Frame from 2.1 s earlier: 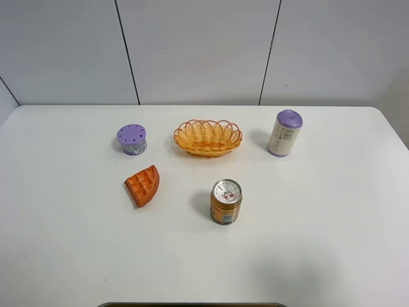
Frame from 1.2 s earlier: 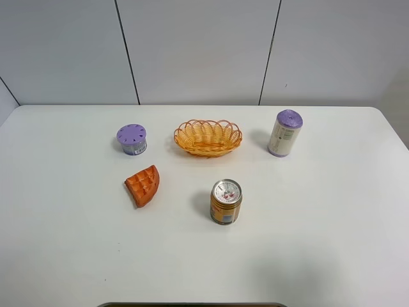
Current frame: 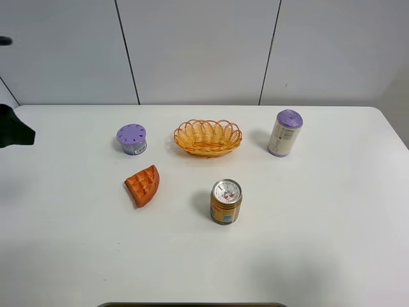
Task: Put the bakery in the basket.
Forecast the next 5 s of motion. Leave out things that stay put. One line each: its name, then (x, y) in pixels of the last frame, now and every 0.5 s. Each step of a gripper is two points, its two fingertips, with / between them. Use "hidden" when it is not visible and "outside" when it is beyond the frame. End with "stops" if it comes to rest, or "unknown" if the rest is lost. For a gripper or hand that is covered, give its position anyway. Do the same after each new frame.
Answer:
orange-brown waffle wedge: (143, 185) (143, 185) (143, 185) (143, 185) (143, 185) (143, 185) (143, 185) (143, 185) (142, 184) (148, 172) (165, 144)
black robot gripper: (0, 146)/(33, 143) (43, 145)/(89, 149) (85, 154)/(127, 161) (106, 159)/(143, 172) (115, 168)/(149, 186) (121, 177)/(154, 194) (124, 182)/(156, 198) (126, 183)/(155, 197) (131, 182)/(154, 195) (137, 170)/(161, 182) (154, 144)/(178, 153)

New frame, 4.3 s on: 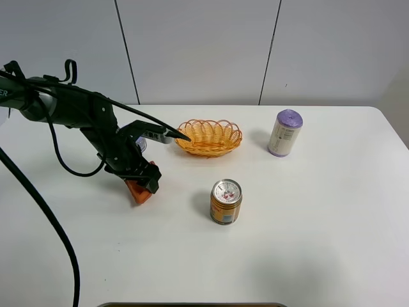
orange-brown waffle wedge: (142, 182) (159, 154) (176, 125) (194, 112) (205, 119) (203, 130) stops
black robot gripper: (130, 180)/(155, 193) (148, 153)/(172, 164) (165, 127)/(189, 135) (183, 115)/(206, 121) (193, 121)/(219, 127) (188, 125)/(222, 133) (180, 121)/(216, 129) (143, 113)/(179, 119) (95, 100)/(134, 108) (35, 111)/(88, 121) (4, 147)/(23, 154)

